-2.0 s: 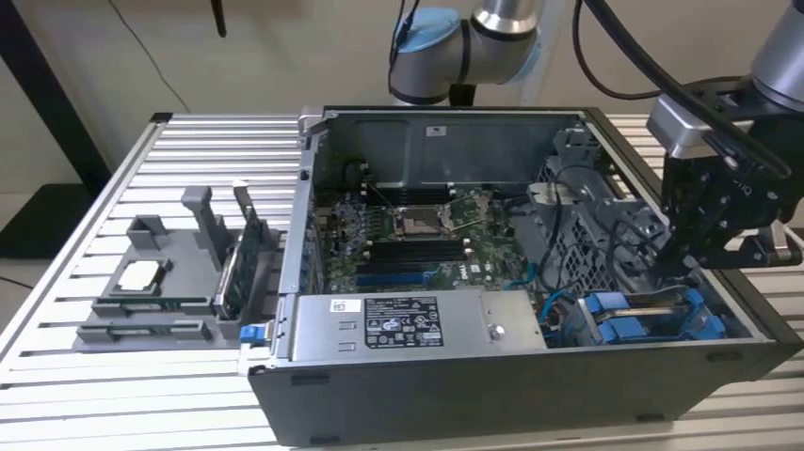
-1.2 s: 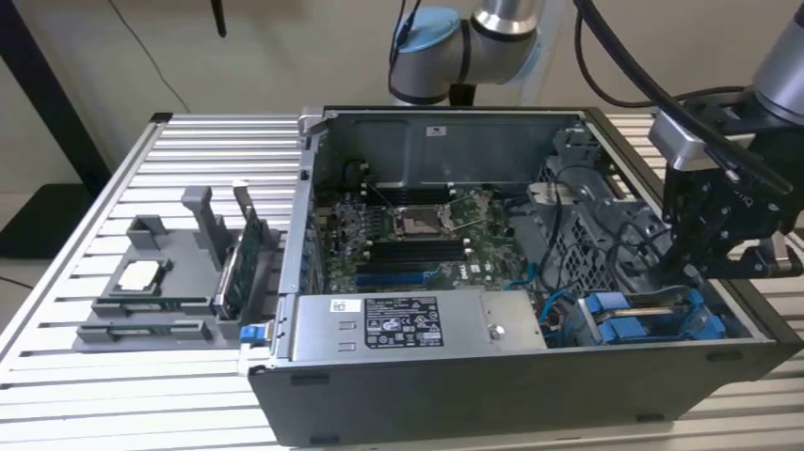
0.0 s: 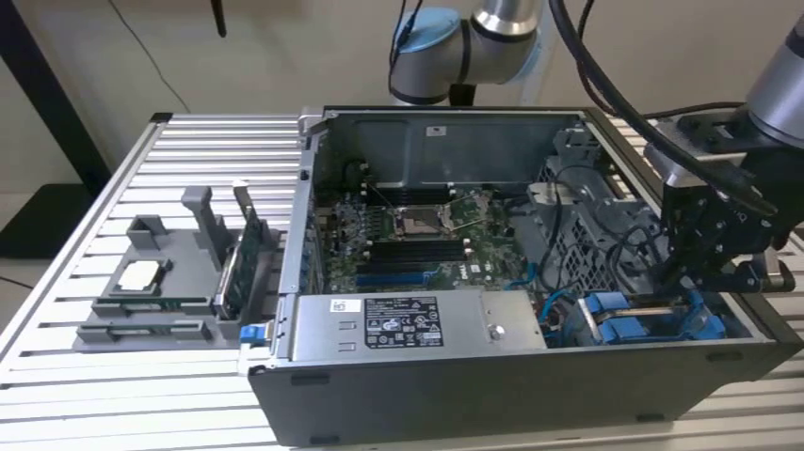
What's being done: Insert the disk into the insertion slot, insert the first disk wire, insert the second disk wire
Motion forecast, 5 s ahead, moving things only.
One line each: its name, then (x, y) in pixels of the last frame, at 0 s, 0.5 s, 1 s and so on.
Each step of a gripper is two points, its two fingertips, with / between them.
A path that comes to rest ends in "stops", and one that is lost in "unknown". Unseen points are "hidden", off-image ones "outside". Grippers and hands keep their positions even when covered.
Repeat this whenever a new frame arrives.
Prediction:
gripper: (667, 283)/(673, 292) (667, 285)/(672, 293) (664, 289)/(669, 297) (661, 286)/(670, 301) (664, 282)/(674, 296) (673, 268)/(682, 283) (679, 259)/(689, 274) (679, 259)/(689, 274) (685, 259)/(695, 274) (696, 246)/(707, 261) (699, 242)/(711, 257)

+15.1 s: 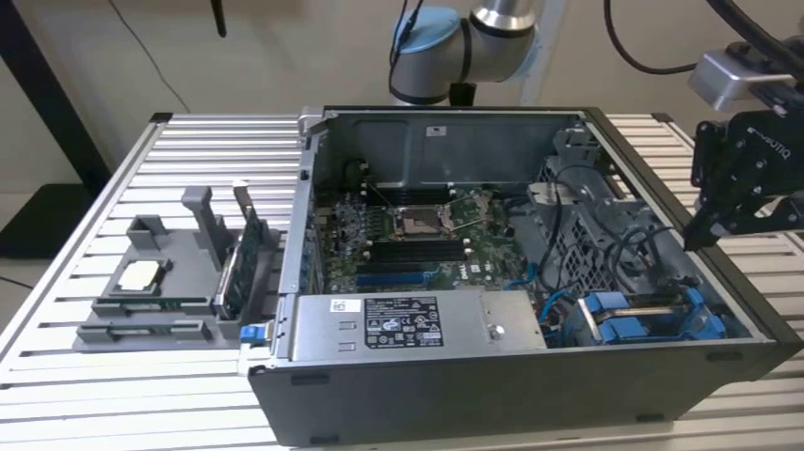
black disk cable: (646, 239) (648, 234) (650, 228) (652, 223) (653, 220) (654, 218) (655, 216) (655, 214) (654, 212) (649, 211) (638, 210)
gripper: (696, 238)/(699, 243) (698, 230)/(702, 234) (704, 219)/(708, 223) (709, 208)/(713, 213) (712, 202)/(716, 207) (715, 196)/(719, 201) (718, 190)/(722, 195) (721, 184)/(725, 188) (721, 181)/(725, 185) (714, 182)/(718, 186) (692, 189)/(696, 193)

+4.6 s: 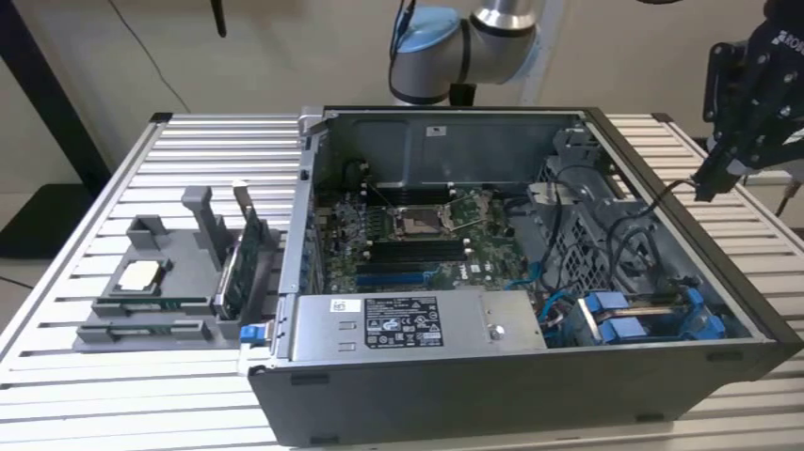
black disk cable: (648, 210) (636, 210) (630, 214) (626, 219) (624, 223) (620, 233) (618, 240) (619, 247) (621, 253) stops
gripper: (709, 183)/(713, 188) (688, 190)/(692, 195) (674, 200)/(677, 205) (668, 211)/(671, 216) (666, 219)/(670, 223) (658, 233)/(662, 238) (652, 241)/(655, 246) (659, 266)/(662, 272) (660, 269)/(663, 275) stops

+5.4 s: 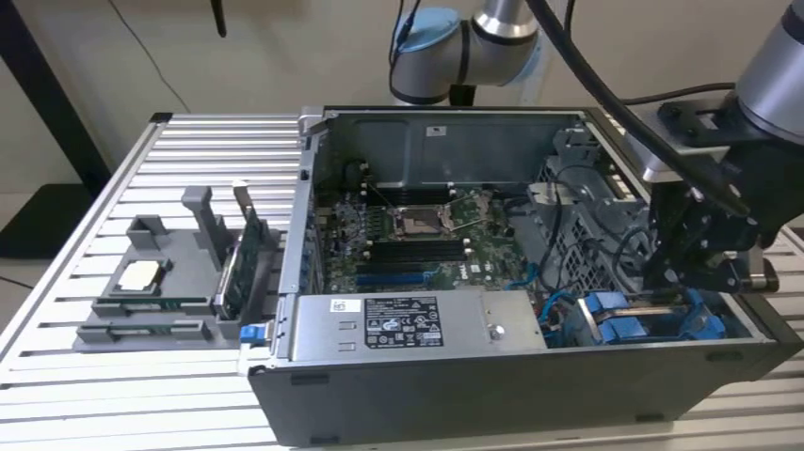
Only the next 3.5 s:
gripper: (655, 277)/(658, 282) (655, 280)/(658, 286) (654, 284)/(657, 289) (653, 283)/(655, 289) (653, 283)/(656, 288) (653, 285)/(656, 290) (651, 287)/(654, 294) (665, 261)/(673, 275)

